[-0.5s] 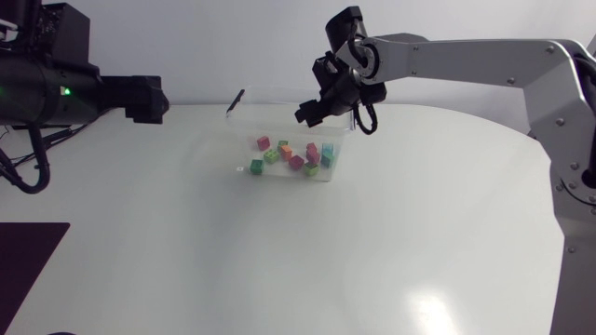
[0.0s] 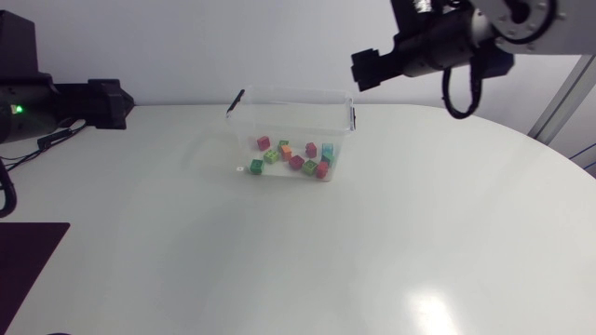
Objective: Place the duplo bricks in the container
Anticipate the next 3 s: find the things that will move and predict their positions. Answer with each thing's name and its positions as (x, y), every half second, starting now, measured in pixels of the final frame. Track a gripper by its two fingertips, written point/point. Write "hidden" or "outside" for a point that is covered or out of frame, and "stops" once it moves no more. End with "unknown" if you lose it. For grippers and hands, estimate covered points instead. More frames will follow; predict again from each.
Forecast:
robot's left gripper: (82, 109)/(140, 111) (58, 124)/(119, 128) (41, 143)/(105, 149) (31, 161)/(98, 168) (30, 176)/(98, 184) (41, 185)/(107, 194) (67, 200)/(123, 206)
robot's right gripper: (352, 79)/(394, 66) (427, 126)/(477, 115) (472, 156)/(526, 148) (476, 170)/(532, 162) (475, 183)/(532, 175) (480, 188)/(540, 180) (476, 198)/(533, 196)

